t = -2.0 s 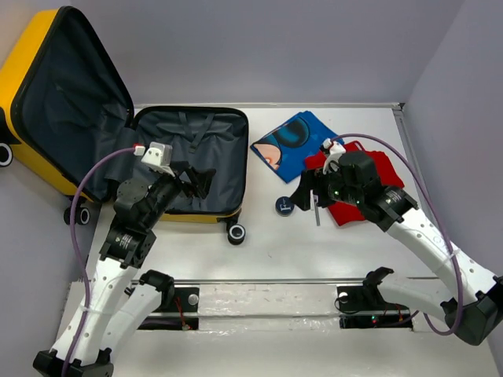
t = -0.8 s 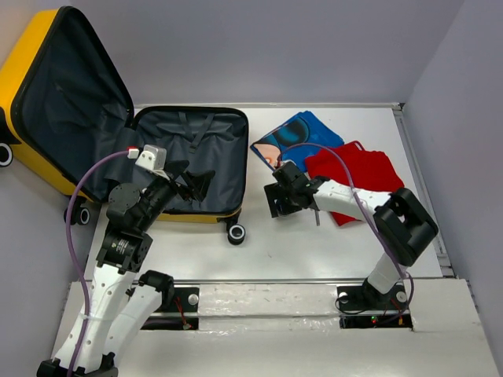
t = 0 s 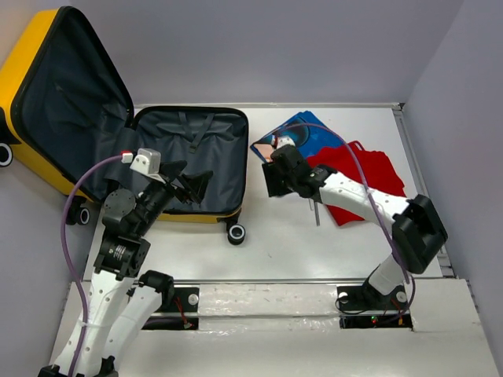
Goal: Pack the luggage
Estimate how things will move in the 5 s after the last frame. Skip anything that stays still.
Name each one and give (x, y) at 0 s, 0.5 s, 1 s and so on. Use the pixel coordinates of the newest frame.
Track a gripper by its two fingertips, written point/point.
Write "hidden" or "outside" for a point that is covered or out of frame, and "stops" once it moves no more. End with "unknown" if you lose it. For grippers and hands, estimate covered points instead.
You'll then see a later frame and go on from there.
round dark blue tin: (277, 188) (201, 163) (189, 179) (185, 178) (185, 178) hidden hidden hidden hidden hidden hidden
thin white stick: (310, 194) hidden hidden (310, 194) (310, 194) (310, 194) (287, 186) (233, 179) (199, 176) stops
thin grey stick: (316, 210) (316, 210) hidden (316, 210) (316, 210) (316, 210) (316, 210) (316, 210) (308, 203) (294, 191) (280, 180)
robot's left gripper: (187, 161)/(211, 169) (154, 165)/(182, 161) (150, 167)/(177, 161) (157, 166)/(183, 161) (162, 165)/(188, 161) stops
robot's right gripper: (269, 187)/(286, 182) (191, 156)/(207, 149) (190, 167)/(208, 158) (303, 185)/(305, 185) (309, 197)/(315, 197) (305, 195)/(311, 195) (305, 193)/(305, 193) (221, 156)/(228, 154) (300, 196)/(312, 198) (316, 212)/(322, 213) (297, 192)/(297, 192)

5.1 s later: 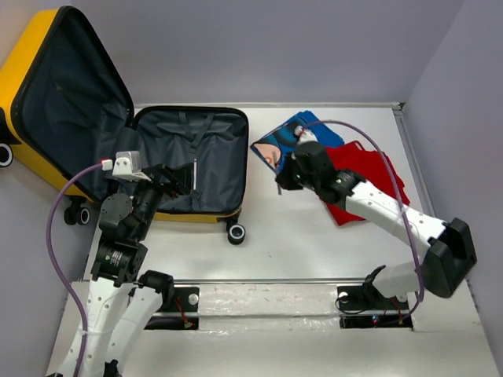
thin grey stick: (277, 177) (197, 179) (180, 196) stops
folded red garment: (357, 183) (357, 183) (357, 183) (351, 191) (343, 203) (343, 203) (343, 203) (343, 203) (331, 205) (320, 209) (318, 206)
robot's left gripper: (165, 163)/(191, 161) (165, 163)/(191, 161) (169, 162)/(195, 162) (176, 162)/(199, 162) (209, 166)/(218, 167) (272, 197)/(295, 204) (286, 196)/(309, 200) (297, 192)/(310, 193) (284, 204)/(285, 204) (280, 207)/(281, 207) (279, 207)/(281, 207)
robot's right gripper: (277, 179)/(277, 179) (222, 173)/(237, 170) (319, 187)/(333, 190) (324, 193)/(328, 193) (318, 220)/(323, 220) (321, 195)/(343, 199) (347, 188)/(371, 196) (344, 192)/(368, 202) (359, 195)/(379, 210) (345, 215)/(362, 232) (334, 202)/(345, 215)

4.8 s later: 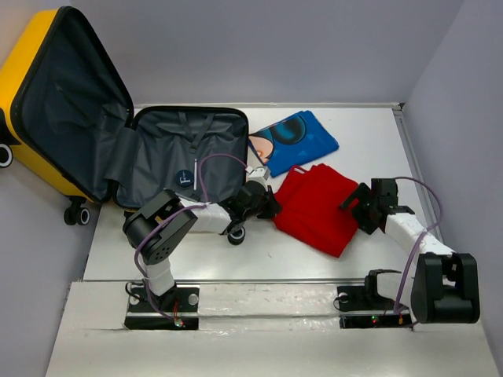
folded red garment: (320, 209) (315, 201) (321, 201) (297, 165) (189, 155) (183, 163) stops
folded blue cartoon-print cloth: (292, 143) (290, 140) (290, 140) (290, 140) (290, 140) (290, 140) (290, 140) (289, 140) (307, 160) (325, 181) (326, 182)
robot's left gripper: (280, 207)/(281, 207) (280, 206)/(281, 206) (284, 208)/(285, 209) (266, 154)/(267, 154) (126, 158)/(146, 140) (140, 151)/(163, 138) (179, 154)/(199, 151) (183, 153)/(203, 152) (190, 154)/(210, 154) (246, 166)/(268, 172) (276, 163)/(299, 168)
robot's right gripper: (337, 207)/(352, 223) (334, 205)/(335, 207) (336, 200)/(338, 202) (314, 159)/(315, 160) (208, 140)/(222, 142) (229, 137)/(243, 135) (311, 146)/(326, 150) (322, 151)/(329, 155) (334, 177)/(334, 177) (354, 194)/(369, 208) (361, 200)/(364, 203)

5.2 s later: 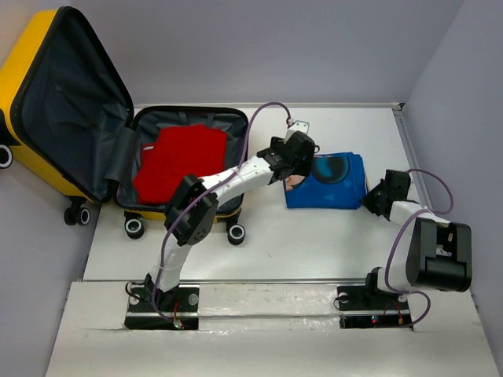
thin grey stick: hidden hidden hidden (180, 196) (180, 196) (180, 196) (180, 196) (185, 195) (192, 193) hidden hidden
folded red garment: (183, 164) (183, 164) (183, 164) (183, 164) (183, 164) (183, 164) (183, 164) (185, 163) (191, 164) (212, 177) (233, 187)
folded blue cartoon-print cloth: (325, 181) (325, 182) (324, 180) (293, 143) (199, 141) (182, 167) (182, 167) (185, 166) (193, 166) (212, 180) (232, 191)
yellow Pikachu suitcase: (119, 132) (119, 132) (119, 132) (119, 132) (119, 132) (119, 132) (119, 132) (131, 132) (167, 135) (206, 156) (230, 167)
robot's left gripper: (280, 161)/(303, 166) (276, 161)/(292, 163) (293, 164)/(293, 164) (270, 105)/(270, 105) (130, 132)/(155, 118) (75, 187)/(100, 161) (58, 192)/(77, 168) (63, 170)/(64, 169) (140, 173)/(142, 172) (220, 182)/(253, 190) (210, 148)/(244, 150)
robot's right gripper: (361, 201)/(361, 201) (360, 201)/(360, 201) (357, 199)/(357, 199) (325, 155)/(325, 155) (207, 154)/(226, 154) (213, 151)/(233, 146) (230, 182)/(249, 173) (239, 187)/(242, 186) (249, 178)/(250, 178) (278, 190)/(278, 190) (302, 192)/(324, 194)

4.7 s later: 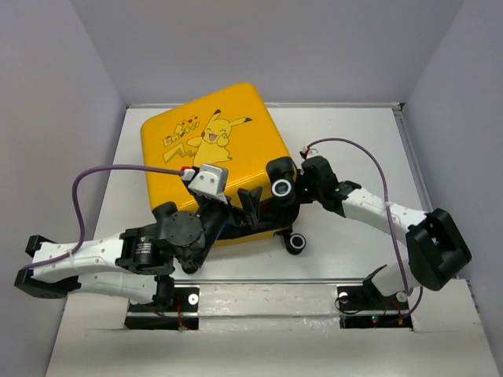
folded red garment: (225, 184) (238, 188) hidden hidden hidden hidden hidden hidden hidden hidden hidden
folded blue cartoon-print cloth: (223, 188) (238, 192) hidden hidden hidden hidden hidden hidden hidden hidden hidden
yellow Pikachu suitcase: (219, 168) (237, 167) (240, 176) (243, 182) (241, 176) (239, 170) (243, 167) (273, 168) (276, 165) (277, 164) (268, 157)
robot's left gripper: (226, 176)/(260, 186) (200, 127)/(234, 124) (189, 110)/(219, 103) (178, 75)/(204, 68) (173, 105)/(193, 98) (173, 142)/(189, 135) (160, 181)/(172, 174) (214, 210)/(225, 207) (199, 192)/(218, 186) (175, 130)/(197, 117) (186, 143)/(206, 132)
robot's right gripper: (290, 194)/(292, 194) (302, 178)/(326, 179) (343, 128)/(361, 132) (276, 213)/(276, 213) (280, 238)/(280, 238) (294, 209)/(294, 209) (304, 157)/(304, 157) (239, 129)/(244, 128) (256, 133)/(260, 133) (356, 178)/(356, 178) (330, 182)/(330, 182)

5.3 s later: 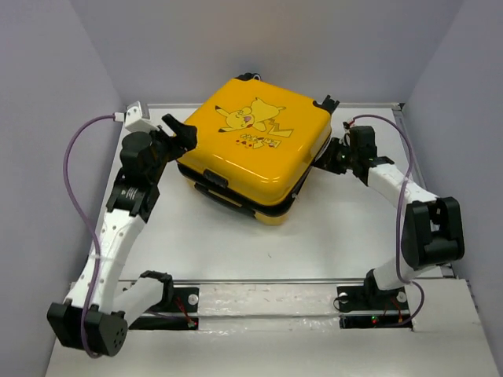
robot's left gripper: (175, 137)/(195, 128) (219, 213)/(228, 210) (234, 213)/(245, 209) (239, 211)/(249, 208) (247, 213)/(255, 210) (245, 213)/(254, 211) (256, 207)/(266, 205) (206, 176)/(224, 170) (177, 166)/(191, 153) (162, 124)/(172, 109) (195, 152)/(205, 138)
robot's right gripper: (313, 164)/(315, 165) (298, 202)/(301, 201) (289, 201)/(294, 198) (282, 203)/(282, 203) (280, 215)/(280, 215) (264, 219)/(264, 219) (221, 245)/(221, 245) (268, 228)/(268, 228) (275, 230)/(285, 227) (329, 185)/(329, 185) (321, 163)/(321, 163)

